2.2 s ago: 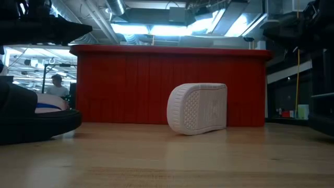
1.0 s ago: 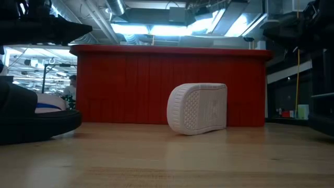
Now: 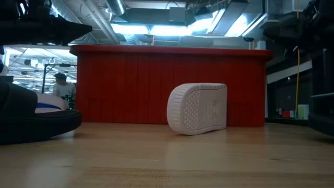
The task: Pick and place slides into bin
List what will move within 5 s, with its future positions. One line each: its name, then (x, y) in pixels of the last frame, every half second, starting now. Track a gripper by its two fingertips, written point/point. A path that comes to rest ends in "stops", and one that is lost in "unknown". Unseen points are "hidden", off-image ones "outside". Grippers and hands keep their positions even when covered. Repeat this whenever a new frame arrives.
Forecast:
robot's left gripper: (92, 28)/(92, 28) (93, 29)/(93, 29) (88, 12)/(88, 12) (85, 3)/(85, 3) outside outside outside outside (7, 20)/(6, 19) outside (11, 56)/(10, 56)
robot's right gripper: (260, 28)/(260, 28) (260, 30)/(260, 30) (268, 6)/(268, 6) outside outside outside (250, 2)/(249, 2) (248, 2)/(248, 2) (245, 0)/(245, 1) stops

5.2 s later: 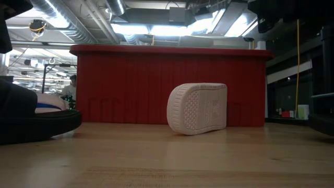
robot's left gripper: (12, 56)/(11, 56) (24, 56)/(14, 54) (25, 57)/(3, 54) (12, 60)/outside outside outside outside outside outside outside outside

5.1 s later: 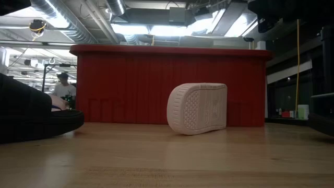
black slide sandal: (32, 113) (32, 113) (34, 112) (39, 98) (47, 65) (55, 32) (109, 13) (126, 6) (119, 6) (122, 13) (128, 26)
robot's left gripper: outside outside outside (0, 84)/outside (5, 70)/(4, 70) (64, 9)/(63, 9) outside outside outside (126, 3)/(126, 3) (130, 24)/(130, 24)
robot's right gripper: (245, 2)/(245, 3) (245, 2)/(245, 3) (245, 2)/(245, 3) (245, 2)/(245, 3) (245, 2)/(245, 3) (245, 3)/(245, 3) (245, 4)/(244, 4) (245, 3)/(244, 3) (241, 8)/(240, 9) outside (233, 7)/(233, 7)

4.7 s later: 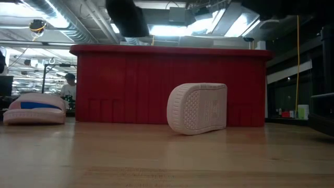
black slide sandal: (127, 17) (129, 32) (127, 44) hidden hidden hidden hidden hidden hidden hidden hidden
robot's left gripper: (129, 10)/(129, 10) (134, 32)/(134, 32) (133, 47)/(133, 47) (129, 61)/(129, 61) (126, 71)/(126, 71) (123, 77)/(123, 77) (123, 83)/(123, 83) (121, 91)/(121, 91) stops
robot's right gripper: outside (231, 11)/(231, 11) (230, 16)/(230, 16) (229, 19)/(229, 19) stops

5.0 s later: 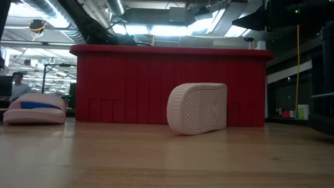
robot's left gripper: (121, 93)/(121, 93) (121, 93)/(121, 94) (122, 92)/(122, 96) (122, 92)/(121, 96) (123, 87)/(122, 91) (122, 74)/(121, 76) (124, 50)/(124, 52) (130, 25)/(130, 25) (129, 0)/(129, 0) outside outside
robot's right gripper: (229, 19)/(229, 20) (229, 19)/(229, 20) (229, 20)/(229, 20) (229, 20)/(229, 20) (229, 20)/(229, 20) (229, 20)/(229, 20) (229, 20)/(229, 20) (229, 20)/(229, 20) (229, 5)/(229, 5) outside outside

